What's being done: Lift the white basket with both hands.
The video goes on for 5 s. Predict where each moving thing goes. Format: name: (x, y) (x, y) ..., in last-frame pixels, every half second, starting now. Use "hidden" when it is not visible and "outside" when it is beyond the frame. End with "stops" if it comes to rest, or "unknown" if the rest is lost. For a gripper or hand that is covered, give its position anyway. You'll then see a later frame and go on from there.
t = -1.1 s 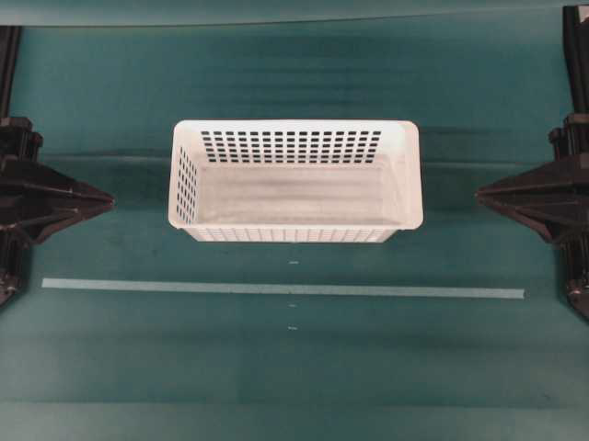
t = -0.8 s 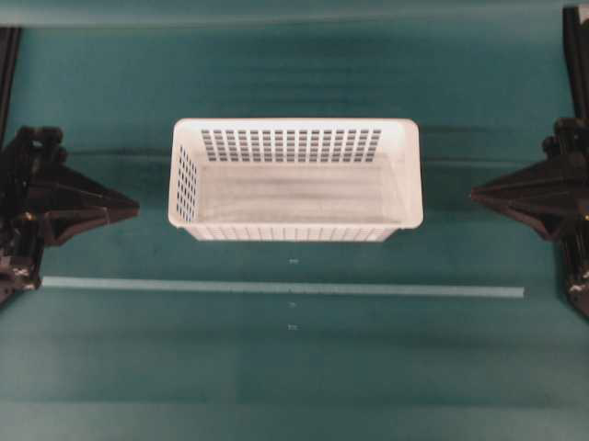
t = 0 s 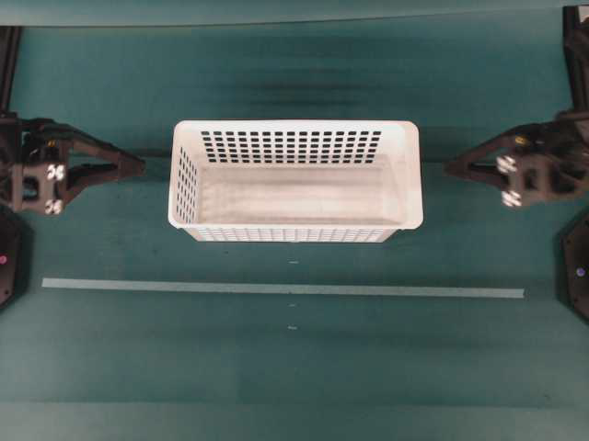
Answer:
robot's left gripper: (140, 169) (159, 159) (169, 169) (169, 171) (175, 172) (185, 178) (200, 192) (203, 193) (206, 192) stops
robot's right gripper: (457, 166) (437, 160) (443, 157) (421, 152) (405, 160) (410, 173) (390, 183) stops

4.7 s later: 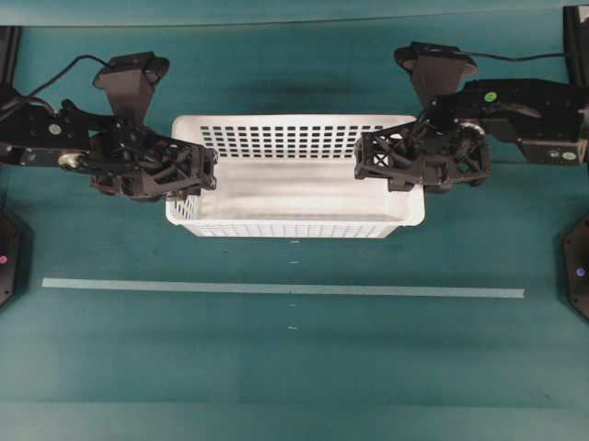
white perforated plastic basket: (294, 175) (292, 186) (290, 197) (289, 229) (291, 253) (293, 266) stops
robot's left gripper: (206, 189) (205, 187) (197, 212) (198, 241) (200, 274) (202, 277) (205, 282) (205, 285) (201, 284) (204, 282) (196, 273)
robot's right gripper: (389, 183) (390, 185) (386, 201) (388, 241) (390, 271) (389, 278) (390, 281) (391, 285) (389, 286) (389, 272) (400, 246)

